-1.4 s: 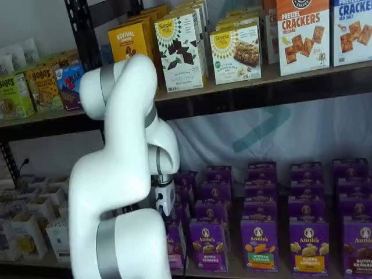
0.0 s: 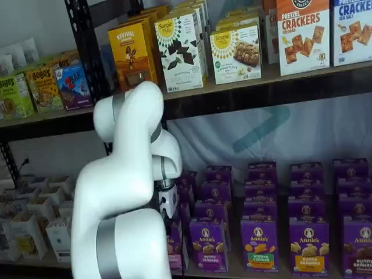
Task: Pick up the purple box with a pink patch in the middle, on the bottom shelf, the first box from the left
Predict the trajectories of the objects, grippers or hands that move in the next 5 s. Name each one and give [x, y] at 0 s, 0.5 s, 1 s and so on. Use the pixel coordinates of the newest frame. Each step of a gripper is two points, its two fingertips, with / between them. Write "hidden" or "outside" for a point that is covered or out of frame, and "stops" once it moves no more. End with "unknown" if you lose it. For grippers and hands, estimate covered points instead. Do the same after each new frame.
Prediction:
gripper: [169, 232]/[175, 216] [168, 237]/[175, 221] [169, 241]/[175, 224] [169, 241]/[174, 228] [170, 242]/[174, 229] [169, 242]/[173, 229] [169, 241]/[172, 232] stops

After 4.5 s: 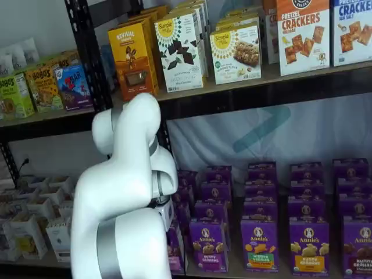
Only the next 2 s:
gripper: [168, 240]/[170, 234] [169, 240]/[171, 234] [168, 238]/[171, 232] [169, 237]/[171, 230] [161, 236]/[164, 229]

